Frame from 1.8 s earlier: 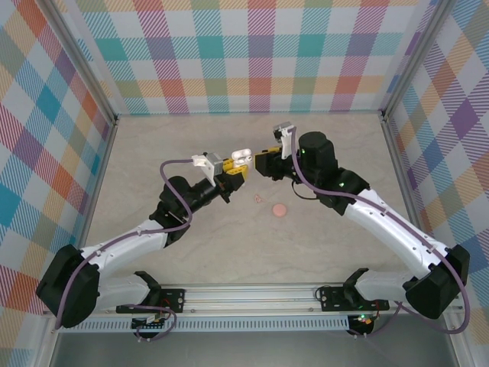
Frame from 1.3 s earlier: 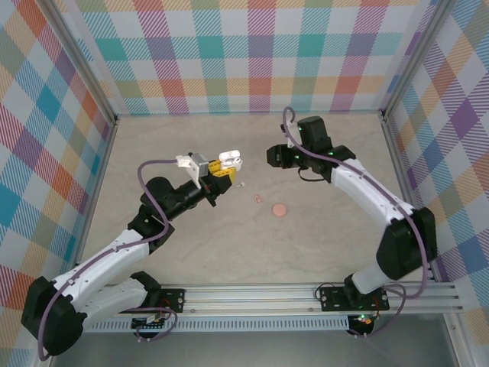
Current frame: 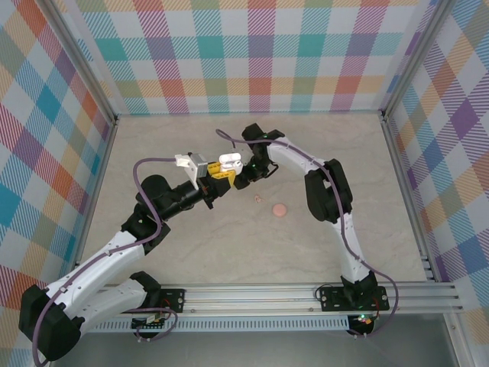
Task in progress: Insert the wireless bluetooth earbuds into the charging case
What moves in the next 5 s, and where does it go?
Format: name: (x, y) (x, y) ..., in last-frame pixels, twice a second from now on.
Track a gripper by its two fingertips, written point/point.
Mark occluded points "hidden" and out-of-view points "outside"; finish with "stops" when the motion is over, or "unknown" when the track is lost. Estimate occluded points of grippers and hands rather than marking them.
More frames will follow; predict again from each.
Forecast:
white earbud: hidden hidden hidden (246, 181) (247, 180) (247, 180) (251, 182) (261, 185) (270, 189) (270, 189) hidden
robot's right gripper: (237, 187)/(248, 181) (240, 188)/(250, 181) (251, 183)/(260, 178) (249, 177)/(260, 174) (241, 178)/(252, 178) (241, 178)/(252, 177) (247, 178)/(252, 177) (266, 183)/(272, 182) (273, 185)/(280, 185) (270, 183)/(279, 181) (265, 192)/(274, 189)

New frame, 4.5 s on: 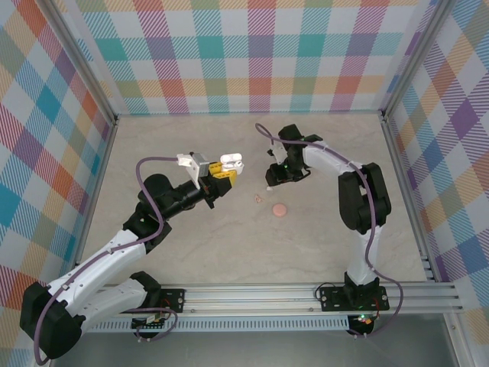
robot's right gripper: (270, 183)/(280, 181) (265, 192)/(274, 189) (258, 191)/(266, 189) (261, 189)/(270, 185) (260, 190)/(268, 186) (264, 189)/(270, 186) (264, 191)/(273, 188) (264, 193)/(273, 190) (264, 195)/(272, 191) (267, 194)/(273, 191) (271, 191)/(276, 189)

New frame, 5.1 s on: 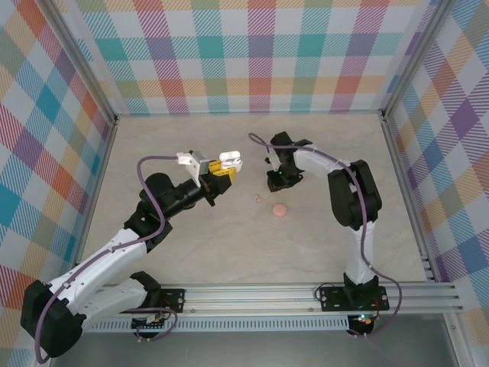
white charging case: (231, 161) (234, 162) (238, 164) (245, 167) (251, 168) (251, 168) hidden hidden hidden (245, 166) (245, 166)
robot's left gripper: (230, 165)/(233, 168) (232, 165)/(236, 168) (235, 166)/(239, 169) (245, 170)/(248, 172) (250, 171)/(253, 174) (254, 171)/(256, 175) (254, 170)/(256, 174) (253, 168)/(255, 172) stops
robot's right gripper: (273, 189)/(278, 188) (276, 179)/(280, 178) (273, 160)/(277, 159) (263, 160)/(266, 158) (252, 162)/(255, 158) (246, 163)/(249, 159) (242, 164)/(245, 159) (240, 165)/(244, 160) (240, 166)/(244, 160) (242, 164)/(244, 160) (243, 164)/(245, 161)

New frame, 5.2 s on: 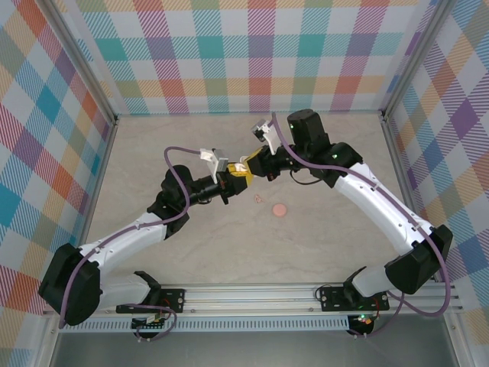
robot's right gripper: (244, 165)/(246, 163) (244, 165)/(246, 163) (244, 166)/(247, 162) (239, 167)/(245, 160) (241, 171)/(247, 165) (245, 171)/(250, 167) (250, 169)/(254, 165) (251, 168)/(257, 163) (246, 171)/(255, 163) (243, 173)/(250, 167) (245, 169)/(249, 166)

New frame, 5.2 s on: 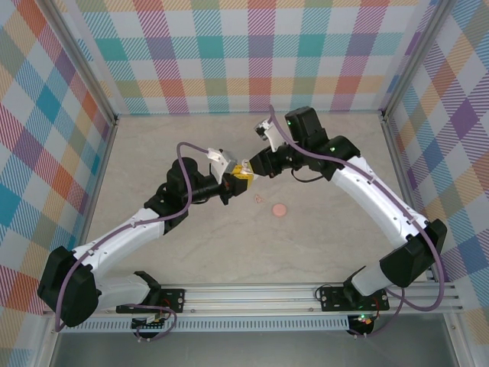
white charging case: (247, 169) (248, 167) (248, 164) (247, 161) (246, 157) stops
white earbud: (245, 164) (245, 162) (244, 160) (242, 159) (240, 159) (239, 158) (238, 158) (238, 157) (239, 158) stops
robot's left gripper: (249, 173)/(252, 177) (250, 172)/(253, 176) (250, 166)/(253, 170) (248, 165)/(251, 169) (248, 162)/(251, 166) (248, 162)/(251, 166) (248, 161)/(251, 165) (245, 159)/(249, 163) (245, 161)/(249, 164) stops

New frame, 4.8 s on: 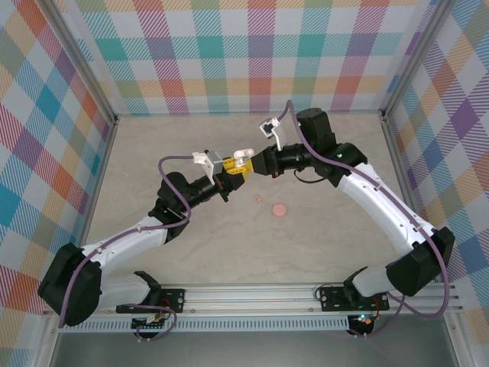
white charging case: (244, 158) (246, 162) (252, 167) (259, 170) (261, 162) (253, 156) (242, 164) stops
white earbud: (240, 161) (242, 165) (248, 169) hidden hidden hidden hidden hidden hidden hidden hidden
robot's left gripper: (245, 163)/(248, 167) (246, 166)/(249, 170) (252, 172)/(254, 177) (260, 172)/(261, 177) (263, 166)/(265, 169) (247, 154)/(251, 154) (242, 165)/(246, 164) (230, 164)/(245, 161) (211, 152)/(229, 151) (217, 185)/(234, 185) (234, 201)/(248, 201)
robot's right gripper: (247, 164)/(249, 162) (248, 163)/(252, 159) (276, 144)/(278, 143) (263, 157)/(263, 157) (266, 155)/(268, 154) (290, 163)/(294, 162) (292, 176)/(296, 175) (291, 181)/(300, 180) (292, 191)/(305, 191) (279, 206)/(294, 205) (275, 197)/(287, 196)

